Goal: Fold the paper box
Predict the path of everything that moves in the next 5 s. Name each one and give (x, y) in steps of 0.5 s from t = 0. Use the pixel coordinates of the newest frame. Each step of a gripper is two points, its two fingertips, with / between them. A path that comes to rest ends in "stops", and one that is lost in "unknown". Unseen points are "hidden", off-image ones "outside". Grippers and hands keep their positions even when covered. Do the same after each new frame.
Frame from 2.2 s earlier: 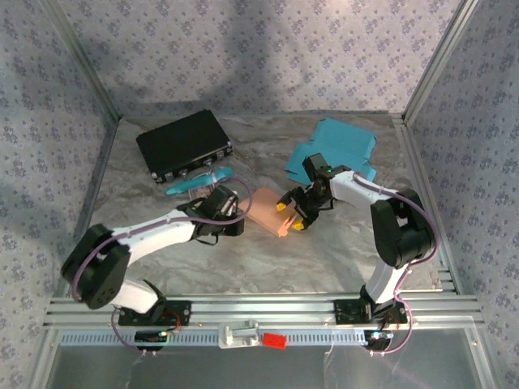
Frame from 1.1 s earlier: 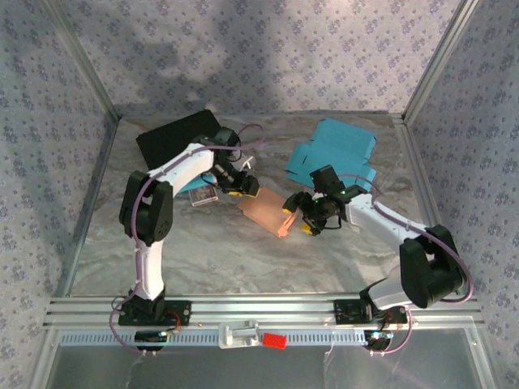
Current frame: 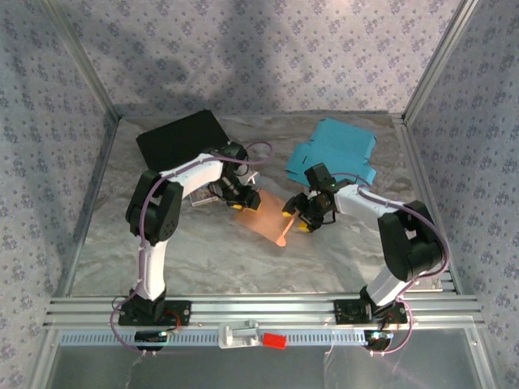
orange paper box: (265, 216) (268, 224) (269, 228) (269, 228) (268, 225) (266, 221) (265, 214) (267, 211) (270, 212) stops
robot's left gripper: (245, 210)/(256, 211) (244, 227)/(255, 226) (235, 216)/(246, 211) (242, 224)/(251, 220) (247, 223)/(250, 221) (242, 222)/(245, 221) (235, 223)/(241, 219) (246, 205)/(256, 218) (253, 210)/(260, 229) (259, 210)/(264, 229) (262, 213)/(265, 228)
robot's right gripper: (286, 215)/(299, 226) (298, 206)/(308, 212) (301, 204)/(314, 213) (291, 215)/(304, 223) (286, 216)/(299, 225) (279, 215)/(291, 224) (274, 209)/(280, 217) (280, 200)/(285, 210) (285, 203)/(290, 214) (285, 207)/(289, 218) (286, 208)/(291, 219)

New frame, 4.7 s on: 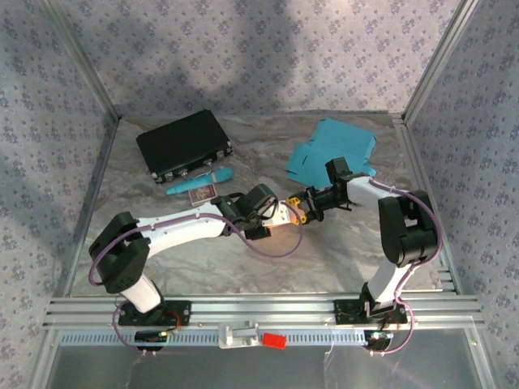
robot's left gripper: (261, 210)/(265, 228) (263, 214)/(265, 228) (258, 222)/(261, 234) (257, 217)/(260, 227) (253, 210)/(258, 220) stops
robot's right gripper: (285, 208)/(290, 219) (287, 207)/(293, 224) (304, 195)/(312, 213) (304, 202)/(314, 218) (302, 199)/(312, 206) (294, 182)/(302, 180) (289, 194)/(295, 191) (289, 190)/(292, 189) (290, 192)/(290, 192) (291, 196)/(291, 196) (291, 196)/(291, 196)

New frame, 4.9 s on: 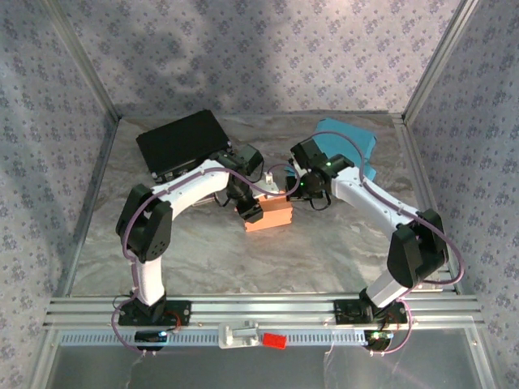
robot's left gripper: (252, 209)/(257, 219) (250, 207)/(256, 217) (246, 202)/(255, 214) (230, 196)/(241, 203) (227, 209)/(235, 212) (227, 202)/(235, 205) (231, 204)/(235, 205) (234, 205)/(234, 205) (238, 203)/(238, 203) stops

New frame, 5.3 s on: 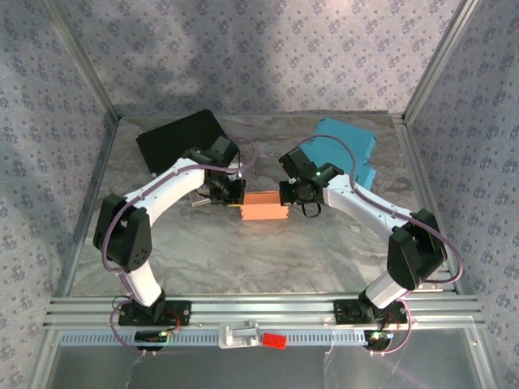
orange paper box: (264, 205) (266, 204) (266, 204) (266, 205) (266, 205) (266, 205) (266, 205) (266, 205) (266, 206) (266, 208) (268, 221)
robot's left gripper: (240, 205)/(241, 205) (241, 204)/(241, 204) (241, 205)/(241, 205) (241, 205)/(241, 205) (240, 205)/(243, 205) (232, 198)/(243, 194) (234, 202)/(244, 196) (235, 207)/(244, 201) (237, 208)/(245, 202) (237, 208)/(245, 203) (234, 241)/(243, 238)
robot's right gripper: (288, 197)/(289, 197) (289, 181)/(303, 193) (284, 181)/(290, 200) (285, 190)/(289, 205) (285, 192)/(290, 205) (285, 194)/(290, 205) (285, 194)/(290, 206) (286, 196)/(291, 207) (287, 196)/(294, 206) (288, 201)/(294, 210) (306, 205)/(313, 214)

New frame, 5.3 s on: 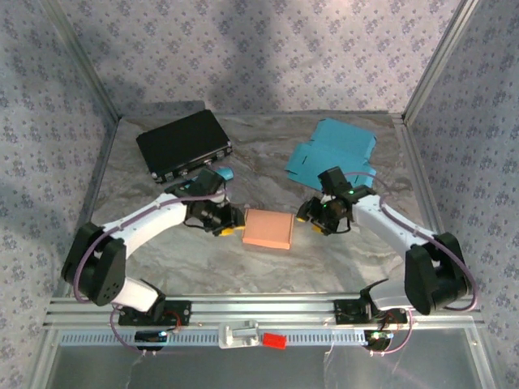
orange paper box: (268, 229) (255, 229) (216, 230) (181, 233) (174, 235) stops
teal and white flat box blank: (335, 160) (335, 160) (335, 160) (335, 160) (335, 160) (315, 171) (293, 187) (288, 192) (288, 191) (286, 183) (284, 175)
robot's left gripper: (233, 231)/(243, 227) (219, 194)/(228, 189) (202, 197)/(211, 192) (192, 206)/(205, 199) (222, 193)/(233, 181) (258, 190)/(268, 178) (228, 217)/(236, 203) (233, 220)/(240, 206) (240, 211)/(246, 198) (243, 207)/(246, 198) (245, 200)/(245, 199)
robot's right gripper: (300, 219)/(313, 228) (281, 226)/(294, 230) (238, 221)/(245, 223) (194, 225)/(201, 228) (285, 157)/(292, 165) (316, 170)/(323, 177) (277, 204)/(284, 210) (279, 195)/(286, 202) (313, 176)/(320, 183) (315, 174)/(322, 181) (319, 175)/(326, 181)

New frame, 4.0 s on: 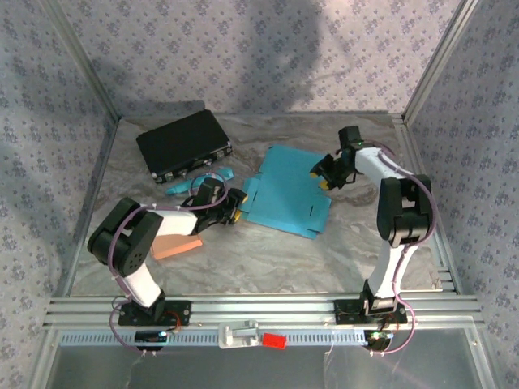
teal and white flat box blank: (288, 191) (286, 183) (284, 175) (283, 168) (283, 165) (281, 164) (282, 162) (280, 159) (299, 147) (310, 173) (304, 196)
robot's left gripper: (240, 211)/(246, 198) (243, 207)/(247, 198) (245, 200)/(245, 200) (244, 180)/(244, 180) (247, 182)/(247, 182) (247, 181)/(247, 181) (248, 179)/(248, 179) (248, 180)/(248, 180) (246, 185)/(245, 171) (196, 173)/(201, 159) (221, 166)/(229, 154)
robot's right gripper: (312, 177)/(319, 184) (315, 174)/(322, 181) (319, 175)/(325, 181) (285, 191)/(291, 202) (280, 186)/(281, 194) (282, 183)/(283, 192) (281, 183)/(282, 190) (281, 181)/(281, 182) (296, 156)/(296, 157) (314, 151)/(314, 152) (290, 164)/(290, 164)

